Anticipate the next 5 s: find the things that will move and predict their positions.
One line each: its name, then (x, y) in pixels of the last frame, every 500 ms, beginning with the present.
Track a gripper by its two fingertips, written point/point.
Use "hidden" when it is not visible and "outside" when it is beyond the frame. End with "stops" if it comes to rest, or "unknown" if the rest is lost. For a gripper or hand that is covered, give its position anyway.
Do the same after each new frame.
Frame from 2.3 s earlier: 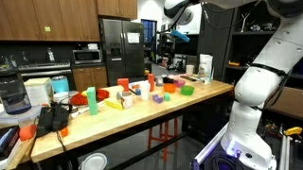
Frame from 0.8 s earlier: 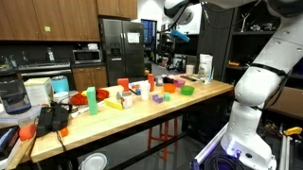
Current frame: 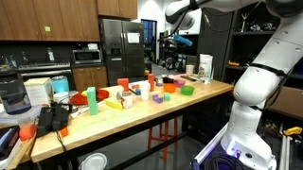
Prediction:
gripper: (173, 70)/(165, 69) (182, 72)/(172, 71) (190, 65)/(179, 66) (191, 61)/(180, 62) (187, 61)/(177, 63) (191, 55)/(180, 58) (188, 52)/(178, 55) (176, 56)/(167, 59) (168, 55)/(160, 57) (162, 60)/(155, 61) (161, 65)/(154, 65)

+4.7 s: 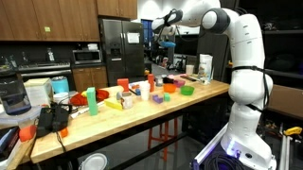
gripper: (161, 63)/(155, 63) (160, 65)/(154, 65) (157, 66)/(152, 65) (156, 69)/(152, 68) (156, 70)/(151, 69) (155, 71)/(150, 70) (153, 71)/(149, 70) (153, 71)/(149, 70) (152, 77)/(148, 76) (150, 81)/(148, 80) (151, 81)/(149, 80)

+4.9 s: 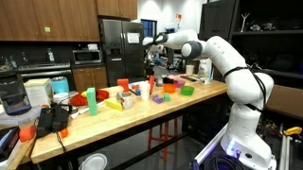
tall red block: (151, 84) (153, 78) (157, 70) (163, 64) (166, 71) (174, 74) (178, 75) (179, 76) (181, 76) (184, 75) (187, 74)
gripper: (151, 81)/(149, 80) (152, 79)/(150, 79) (158, 65)/(156, 65) (164, 60)/(161, 60) (167, 68)/(164, 68) (174, 72)/(170, 71) (181, 73)/(176, 72) (181, 73)/(176, 73) (183, 73)/(179, 73) (188, 72)/(183, 71) (192, 73)/(188, 72)

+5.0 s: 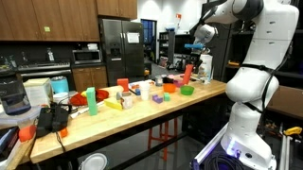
tall red block: (187, 74) (186, 73) (185, 75) (186, 77) (189, 77) (192, 76) (193, 76) (190, 76) (189, 77) (186, 80) (185, 82)
gripper: (192, 73)/(188, 72) (191, 70)/(187, 69) (189, 73)/(186, 72) (189, 75)/(187, 75) (194, 75)/(192, 75) (197, 73)/(195, 73) (196, 73)/(195, 74) (193, 73)/(193, 73) (192, 73)/(194, 73) (188, 78)/(190, 79) (186, 79)/(189, 80)

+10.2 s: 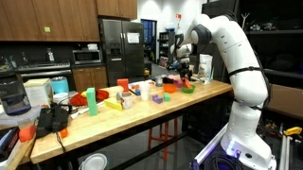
tall red block: (186, 83) (187, 80) (188, 78) (190, 75) (192, 69) (192, 69) (193, 67) (186, 65) (178, 63) (181, 64) (176, 64)
gripper: (185, 82)/(190, 81) (186, 82)/(189, 82) (187, 80)/(190, 80) (188, 73)/(191, 72) (191, 67)/(194, 67) (191, 68)/(194, 67) (191, 65)/(194, 64) (186, 61)/(188, 59) (178, 62)/(180, 61) (180, 64)/(182, 63) (176, 64)/(178, 64)

